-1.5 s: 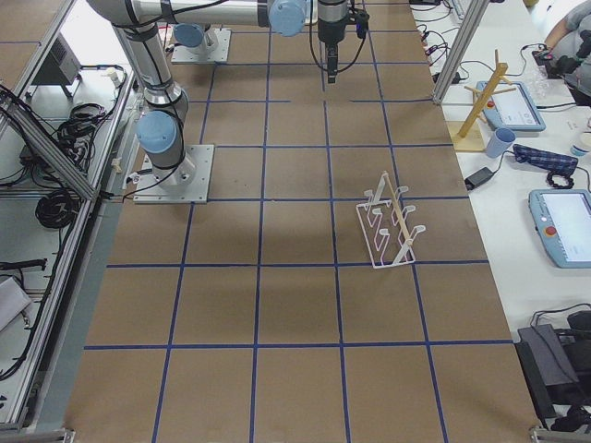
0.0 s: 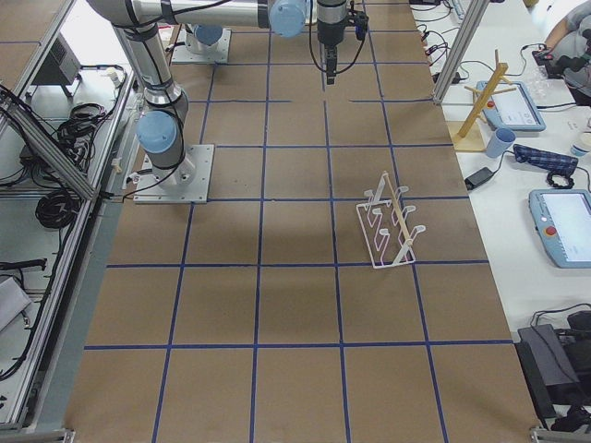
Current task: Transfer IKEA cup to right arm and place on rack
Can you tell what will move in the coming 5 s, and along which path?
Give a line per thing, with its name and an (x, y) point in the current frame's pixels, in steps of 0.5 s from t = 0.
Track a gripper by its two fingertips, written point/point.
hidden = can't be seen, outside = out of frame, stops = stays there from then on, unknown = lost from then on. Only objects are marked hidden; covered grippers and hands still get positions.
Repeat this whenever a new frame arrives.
robot's left gripper: outside outside outside outside outside outside/(301, 1) outside outside outside (331, 3)/(332, 3) outside

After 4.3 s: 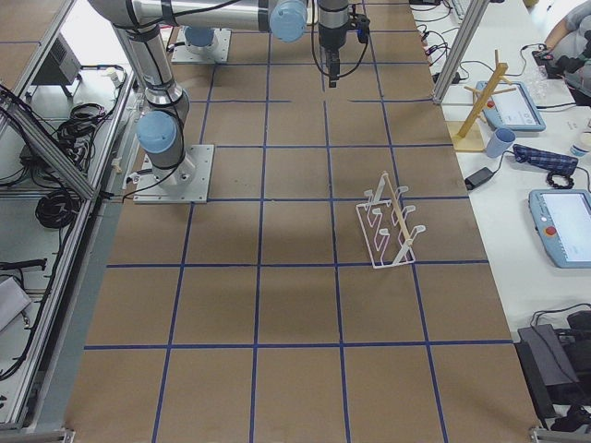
robot's left gripper: outside (331, 1)/(332, 1) outside outside (308, 1)/(308, 0) (305, 0)/outside outside outside stops
robot's right gripper: (330, 68)/(332, 87) (331, 70)/(337, 90) (330, 61)/(339, 82) (327, 43)/(346, 60) (315, 24)/(342, 30) (304, 2)/(333, 4) outside outside outside stops

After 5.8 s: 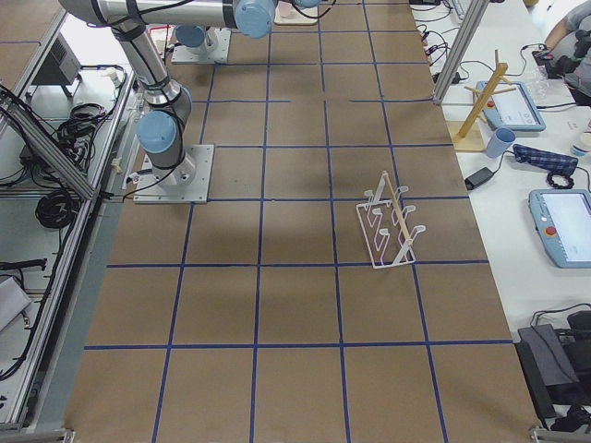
light blue cup: (308, 0) (308, 0) (308, 2) (312, 34) (317, 66) (322, 98) (343, 140) (364, 181) (368, 192) (368, 196) (368, 200)
robot's left gripper: outside outside (289, 2)/outside (286, 7)/outside (284, 10)/outside (293, 1)/outside outside outside outside stops
robot's right gripper: outside outside outside outside/(310, 2) (291, 36)/(311, 38) (314, 97)/(335, 98) (345, 156)/(367, 156) (357, 181)/(380, 181) (357, 184)/(379, 185) (359, 185)/(380, 185) (357, 186)/(384, 187)

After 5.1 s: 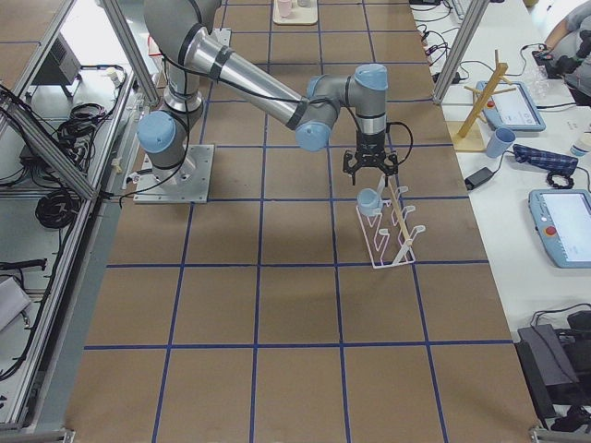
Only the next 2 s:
robot's right gripper: (357, 185)/(386, 186) (363, 169)/(394, 169) (359, 130)/(386, 135) (334, 74)/(349, 87) (328, 64)/(330, 83)

